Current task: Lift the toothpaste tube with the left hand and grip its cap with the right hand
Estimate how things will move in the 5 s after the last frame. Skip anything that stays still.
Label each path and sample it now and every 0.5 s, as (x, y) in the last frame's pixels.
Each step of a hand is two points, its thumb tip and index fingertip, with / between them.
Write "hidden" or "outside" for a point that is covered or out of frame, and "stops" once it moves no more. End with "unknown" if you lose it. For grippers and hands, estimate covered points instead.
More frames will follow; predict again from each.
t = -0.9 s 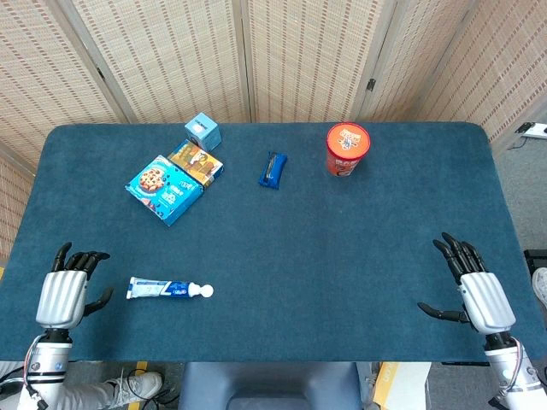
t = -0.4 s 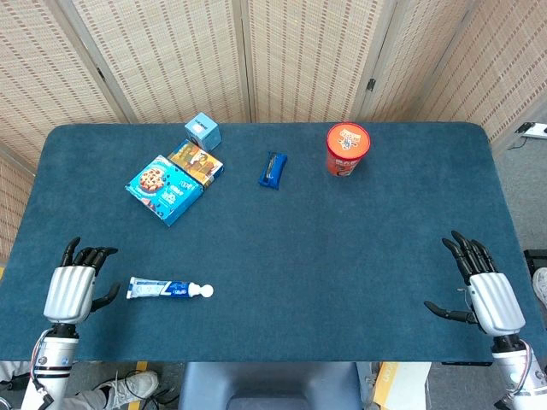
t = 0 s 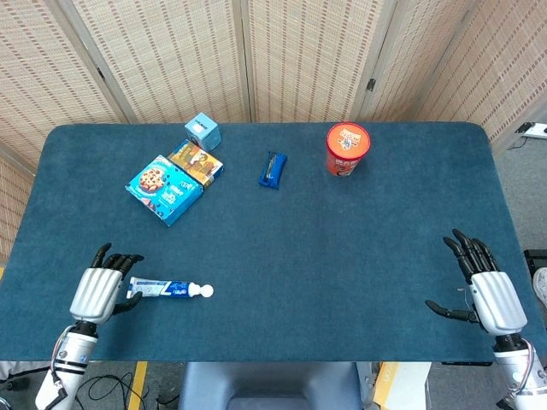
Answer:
blue and white toothpaste tube: (168, 289) (168, 289) (168, 289) (168, 289) (173, 284) (196, 266) (245, 261) (253, 263) (257, 266) (253, 268) (249, 262)
left hand: (140, 293)/(144, 258) (158, 302)/(164, 271) (157, 302)/(161, 274) (159, 300)/(162, 276) (162, 295)/(162, 277) (182, 276)/(183, 261) (230, 271)/(232, 254) (236, 272)/(239, 255) (240, 274)/(244, 257) (240, 275)/(244, 260) (237, 270)/(240, 254)
right hand: (426, 302)/(444, 237) (428, 302)/(446, 238) (427, 302)/(446, 238) (428, 302)/(447, 238) (425, 301)/(443, 237) (391, 292)/(397, 226) (339, 278)/(332, 212) (315, 275)/(301, 209) (299, 273)/(278, 207) (294, 272)/(271, 206) (286, 276)/(269, 207)

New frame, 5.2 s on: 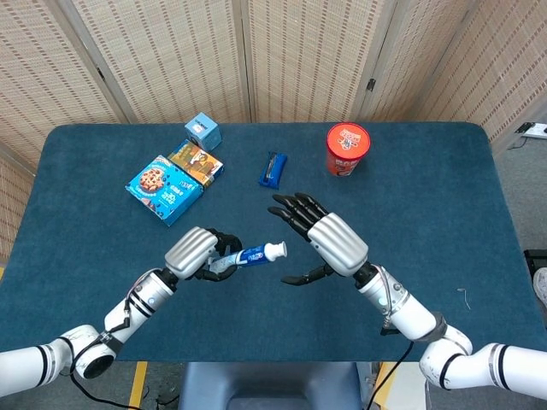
blue and white toothpaste tube: (248, 257) (240, 251) (241, 250) (241, 249) (240, 247) (238, 244) (237, 243) (235, 243) (232, 251) (234, 261) (230, 261)
left hand: (236, 266)/(238, 249) (228, 262)/(230, 246) (229, 260)/(231, 245) (229, 259)/(231, 244) (230, 257)/(232, 241) (229, 254)/(231, 237) (229, 253)/(231, 236) (227, 252)/(230, 236) (220, 259)/(224, 244) (220, 267)/(228, 246) (194, 258)/(205, 215)
right hand: (282, 279)/(268, 208) (277, 280)/(263, 214) (265, 271)/(250, 212) (254, 270)/(239, 211) (246, 269)/(231, 209) (242, 268)/(228, 208) (240, 267)/(227, 209) (241, 270)/(227, 211) (280, 258)/(268, 197) (309, 250)/(302, 190) (330, 252)/(326, 192)

